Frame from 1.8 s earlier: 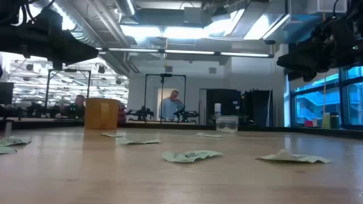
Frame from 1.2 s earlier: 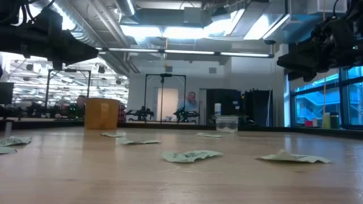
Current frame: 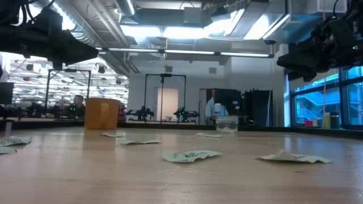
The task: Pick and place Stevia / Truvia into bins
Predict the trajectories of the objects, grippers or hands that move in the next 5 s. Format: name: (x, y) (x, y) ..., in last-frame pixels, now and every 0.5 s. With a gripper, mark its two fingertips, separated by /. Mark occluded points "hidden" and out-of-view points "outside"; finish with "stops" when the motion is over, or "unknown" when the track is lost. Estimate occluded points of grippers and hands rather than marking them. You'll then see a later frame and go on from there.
green sweetener packet: (293, 157) (293, 157) (293, 157) (293, 157) (293, 157) (293, 157) (293, 157) (293, 157) (289, 155) (289, 152) (287, 132)
robot's right gripper: (278, 61)/(277, 64) (278, 61)/(277, 65) (278, 61)/(277, 65) (279, 31)/(278, 34) outside (231, 8)/(224, 10) (262, 92)/(249, 92) (294, 151)/(277, 148) (294, 168)/(278, 164) (287, 168)/(286, 168) (291, 159)/(290, 159)

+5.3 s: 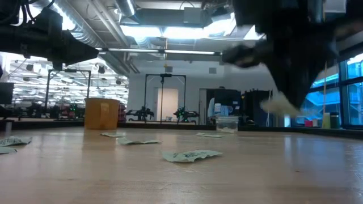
green sweetener packet: (284, 107) (344, 24) hidden hidden hidden hidden hidden hidden hidden hidden hidden
robot's right gripper: (291, 113)/(290, 113) outside outside outside outside outside outside outside (214, 15)/(213, 17) (209, 77)/(208, 77) (212, 116)/(210, 116)

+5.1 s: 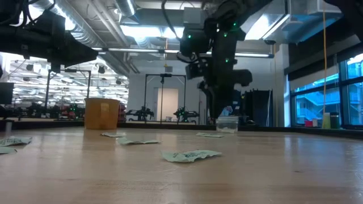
green sweetener packet: (210, 135) (210, 135) (211, 135) (212, 135) (221, 99) (243, 58) (287, 24) hidden hidden hidden hidden
robot's right gripper: (213, 121)/(211, 120) (216, 130)/(214, 129) (222, 142)/(220, 141) (221, 142)/(221, 142) (228, 127)/(227, 127) (252, 51)/(252, 51) (353, 4)/(352, 5) outside outside outside outside

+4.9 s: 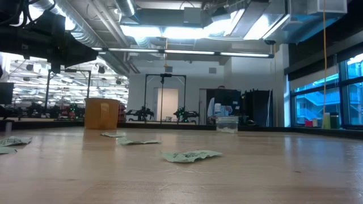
green sweetener packet: (191, 156) (191, 156) (191, 156) (191, 156) (191, 156) (191, 156) (191, 156) (191, 156) (187, 156) (183, 153) (207, 125)
robot's right gripper: outside outside outside (261, 8)/(253, 10) (228, 69)/(221, 67) (221, 99)/(214, 99) (215, 130)/(207, 129) (214, 143)/(206, 141) (212, 153)/(203, 150) (211, 174)/(205, 170) (209, 173)/(209, 173)

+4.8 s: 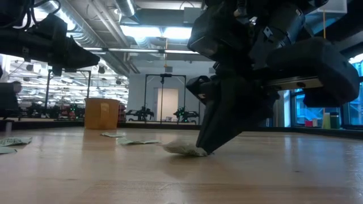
green sweetener packet: (185, 148) (240, 90) (294, 32) hidden hidden hidden hidden hidden hidden hidden hidden
robot's left gripper: (98, 63)/(100, 60) (98, 63)/(100, 60) (98, 63)/(100, 60) (98, 63)/(100, 60) (98, 63)/(100, 60) (98, 63)/(100, 60) (98, 62)/(100, 60) (98, 62)/(100, 59) (102, 10)/(100, 4) (136, 12)/(133, 8) (130, 65)/(123, 64)
robot's right gripper: (209, 173)/(208, 173) (219, 143)/(219, 143) (312, 36)/(312, 36) outside outside outside outside outside (337, 10)/(330, 15) outside/(228, 2) (178, 58)/(177, 63)

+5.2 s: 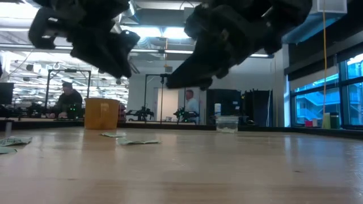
robot's left gripper: (130, 76)/(122, 77) (130, 90)/(120, 92) (131, 97)/(121, 100) (117, 136)/(104, 143) (132, 134)/(121, 142) (149, 133)/(140, 142) (141, 132)/(134, 141) (140, 132)/(132, 141) (134, 136)/(132, 138) (134, 135)/(134, 135) (142, 125)/(141, 126)
robot's right gripper: (165, 83)/(165, 87) (150, 118)/(150, 120) (149, 145)/(149, 146) (150, 145)/(150, 146) (150, 146)/(150, 147) (150, 146)/(150, 147) (150, 146)/(150, 147) (150, 146)/(150, 147) (150, 146)/(150, 147) (149, 144)/(149, 146) (147, 115)/(147, 116)

